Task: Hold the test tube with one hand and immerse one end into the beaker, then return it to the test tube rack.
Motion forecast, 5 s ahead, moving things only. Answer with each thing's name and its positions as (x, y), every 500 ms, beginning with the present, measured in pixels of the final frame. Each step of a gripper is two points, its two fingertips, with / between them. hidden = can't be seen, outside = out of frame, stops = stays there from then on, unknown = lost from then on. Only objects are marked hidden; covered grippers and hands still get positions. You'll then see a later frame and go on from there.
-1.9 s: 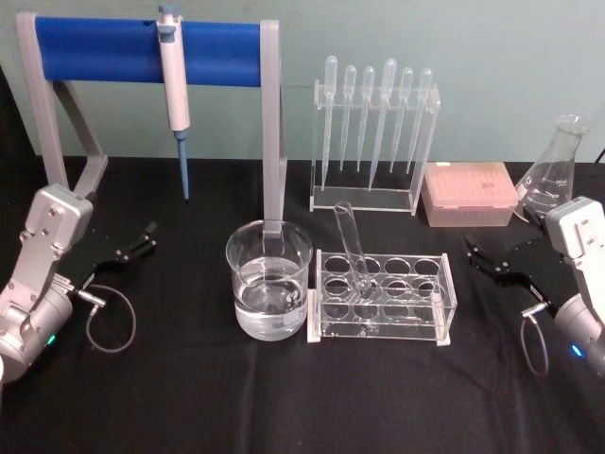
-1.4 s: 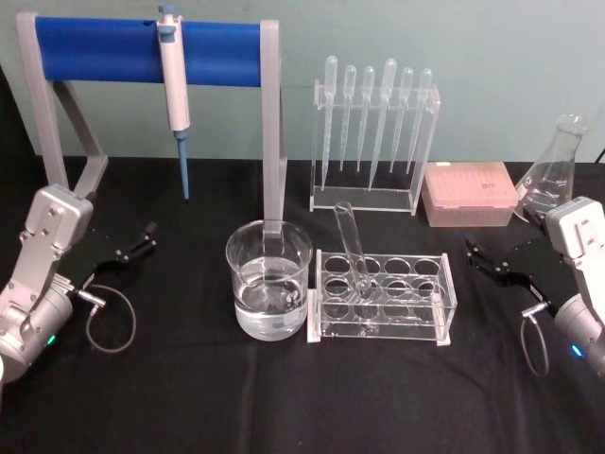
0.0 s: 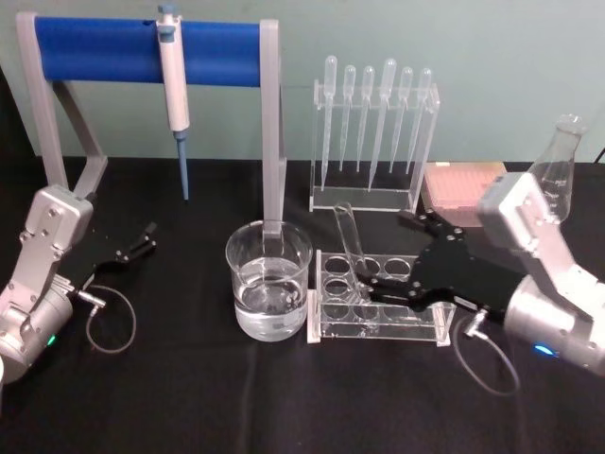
glass test tube: (356, 268) (359, 261) (362, 254) (365, 248) (371, 224) (376, 201) stops
robot's right gripper: (361, 276)/(401, 223) (328, 255)/(364, 212) (332, 248)/(350, 227) (346, 225)/(356, 214) (362, 174)/(373, 165) stops

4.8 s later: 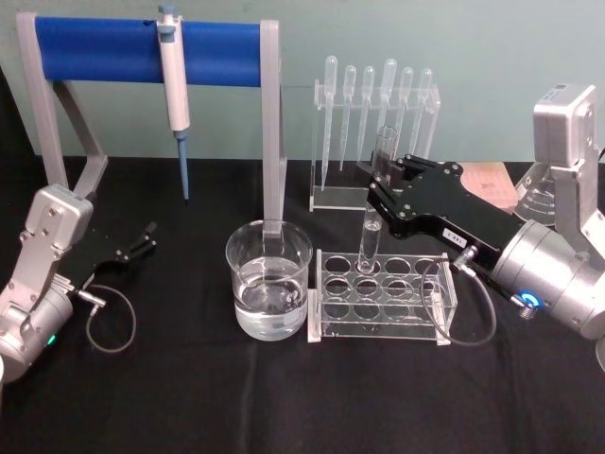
glass test tube: (376, 201) (376, 201) (376, 201) (376, 201) (358, 188) (315, 187) (277, 231) (274, 248) stops
robot's right gripper: (361, 175)/(373, 165) (361, 175)/(373, 165) (361, 175)/(373, 165) (361, 175)/(373, 165) (358, 171)/(370, 162) (275, 140)/(286, 130) (249, 205)/(259, 194) (257, 231)/(267, 221) stops

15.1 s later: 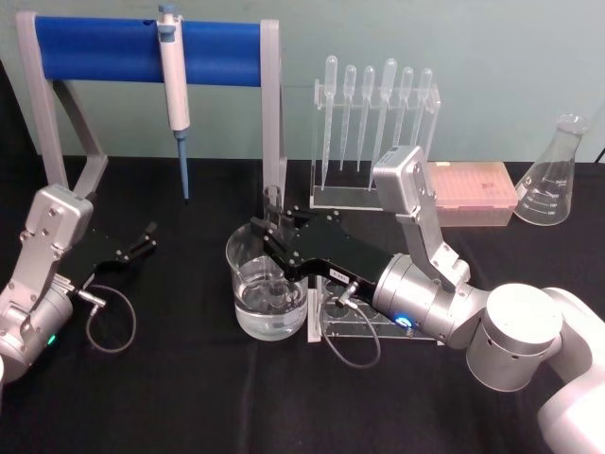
glass test tube: (275, 247) (271, 186) (338, 155) (374, 187) (376, 218) (371, 242) (362, 262) stops
robot's right gripper: (257, 228)/(267, 218) (253, 171)/(264, 161) (311, 114)/(324, 103) (373, 184)/(386, 174) (362, 204)/(373, 195) (353, 217)/(364, 207) (342, 239)/(352, 229) (342, 269)/(368, 243) (441, 276)/(496, 240) (492, 282)/(552, 261) (480, 289)/(538, 269)

